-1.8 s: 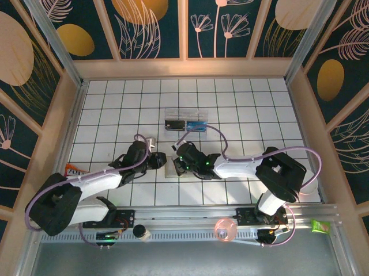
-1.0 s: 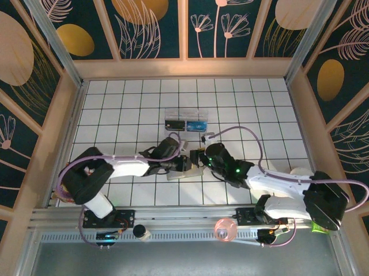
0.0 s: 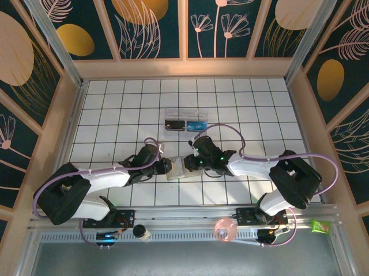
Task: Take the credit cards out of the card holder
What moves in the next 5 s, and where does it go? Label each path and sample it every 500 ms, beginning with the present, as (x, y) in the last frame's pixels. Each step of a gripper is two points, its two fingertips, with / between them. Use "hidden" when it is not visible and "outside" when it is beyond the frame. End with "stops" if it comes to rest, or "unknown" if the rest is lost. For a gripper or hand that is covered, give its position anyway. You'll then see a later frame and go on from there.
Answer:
white credit card: (176, 167) (176, 167) (176, 167) (176, 167) (176, 167) (176, 167) (177, 166) (181, 165) (183, 165) (184, 165) (189, 163)
robot's left gripper: (167, 163)/(170, 163) (168, 163)/(168, 163) (168, 163)/(168, 163) (168, 163)/(168, 163) (168, 163)/(168, 163) (168, 163)/(168, 163) (168, 162)/(168, 162) (169, 155)/(173, 155) (173, 162)/(174, 162) stops
robot's right gripper: (185, 160)/(186, 160) (189, 163)/(192, 163) (177, 162)/(183, 162) (177, 161)/(182, 161) (175, 160)/(180, 160) (175, 161)/(181, 161) (178, 158)/(185, 157) (184, 151)/(189, 150) (184, 158)/(189, 157) (184, 160)/(187, 159) (191, 157)/(191, 157)

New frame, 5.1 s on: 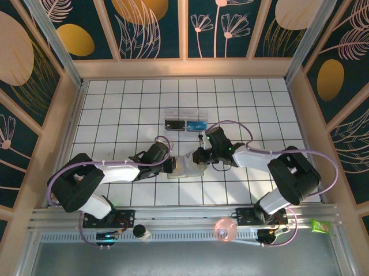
white credit card: (191, 162) (190, 151) (186, 140) (180, 139) (180, 138) (188, 135) (194, 128) hidden hidden hidden (196, 132)
robot's left gripper: (174, 162)/(174, 162) (169, 145)/(176, 145) (172, 140)/(175, 141) (174, 140)/(175, 141) (174, 141)/(174, 141) (187, 137)/(187, 137) (192, 124)/(192, 124) (191, 128)/(191, 128) (192, 123)/(192, 123) (191, 128)/(191, 128) (193, 130)/(193, 130)
robot's right gripper: (193, 157)/(193, 157) (193, 146)/(193, 146) (191, 136)/(191, 136) (186, 135)/(186, 135) (184, 134)/(184, 134) (211, 128)/(213, 128) (227, 134)/(230, 134) (231, 134)/(234, 134) (235, 136)/(237, 137) stops

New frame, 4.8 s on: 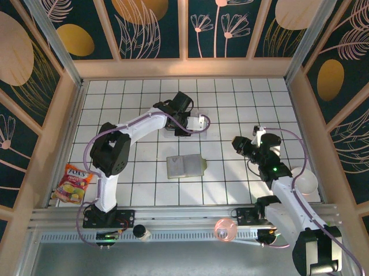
robot's left gripper: (192, 129)/(192, 129) (194, 128)/(194, 128) (193, 127)/(193, 127) (193, 128)/(193, 128) (193, 128)/(193, 128) (194, 122)/(194, 127) (179, 79)/(192, 89) (145, 109)/(165, 107) (132, 137)/(148, 130) (144, 147)/(154, 143) (164, 162)/(170, 162)
robot's right gripper: (234, 137)/(237, 138) (235, 137)/(237, 138) (235, 137)/(237, 138) (235, 137)/(237, 138) (235, 136)/(237, 137) (234, 136)/(237, 137) (209, 141)/(216, 141) (177, 160)/(185, 156) (170, 169)/(177, 164) (176, 165)/(176, 165) (176, 162)/(179, 160)

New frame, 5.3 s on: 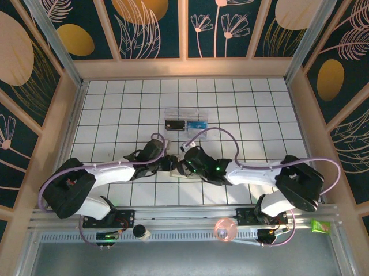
robot's right gripper: (178, 161)/(186, 157) (186, 158)/(195, 155) (189, 166)/(199, 163) (205, 165)/(217, 164) (200, 153)/(207, 152) (190, 162)/(193, 162) (195, 162)/(197, 162) (194, 160)/(196, 160) (187, 160)/(190, 160) (188, 162)/(192, 162) (186, 164)/(190, 163)

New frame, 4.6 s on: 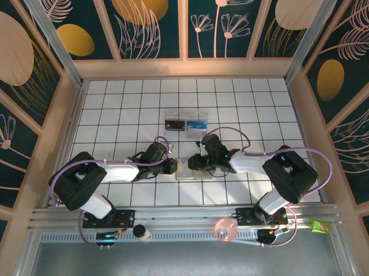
white credit card: (185, 168) (185, 167) (186, 167) (187, 167) (188, 167) (190, 166) (191, 166) (191, 166) (192, 166) (195, 166) (197, 166)
robot's left gripper: (175, 164)/(177, 164) (175, 164)/(177, 164) (174, 164)/(176, 164) (174, 160)/(184, 162) (179, 165)/(184, 166) (183, 163)/(183, 163) (184, 163)/(184, 163) (183, 163)/(185, 163) (177, 164)/(183, 165) (174, 161)/(184, 163) (183, 157)/(190, 160)
robot's right gripper: (188, 163)/(192, 163) (185, 164)/(189, 163) (186, 163)/(190, 163) (190, 156)/(196, 155) (200, 159)/(205, 159) (199, 160)/(204, 159) (191, 163)/(195, 163) (188, 163)/(193, 164) (190, 163)/(197, 163) (195, 157)/(201, 156) (198, 157)/(202, 156)

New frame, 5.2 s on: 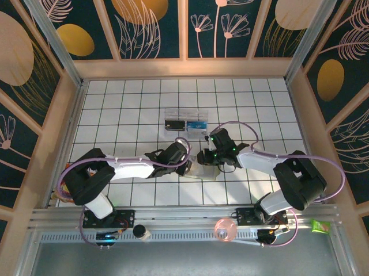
white credit card: (197, 166) (197, 166) (199, 166) (207, 161) (202, 149) (192, 143) (187, 144) (195, 132) (198, 130) stops
robot's left gripper: (183, 160)/(189, 163) (183, 163)/(188, 164) (183, 162)/(188, 164) (183, 164)/(188, 166) (175, 150)/(185, 152) (182, 144)/(185, 145) (184, 145)/(185, 145) (189, 136)/(189, 136) (197, 119)/(197, 119) (196, 125)/(196, 125) (194, 129)/(194, 129)
robot's right gripper: (198, 157)/(203, 157) (198, 160)/(203, 159) (200, 160)/(201, 160) (207, 155)/(207, 155) (206, 145)/(207, 145) (197, 137)/(197, 137) (192, 138)/(192, 138) (210, 134)/(212, 134) (224, 137)/(226, 138) (229, 139)/(230, 140) (230, 140)/(232, 140)

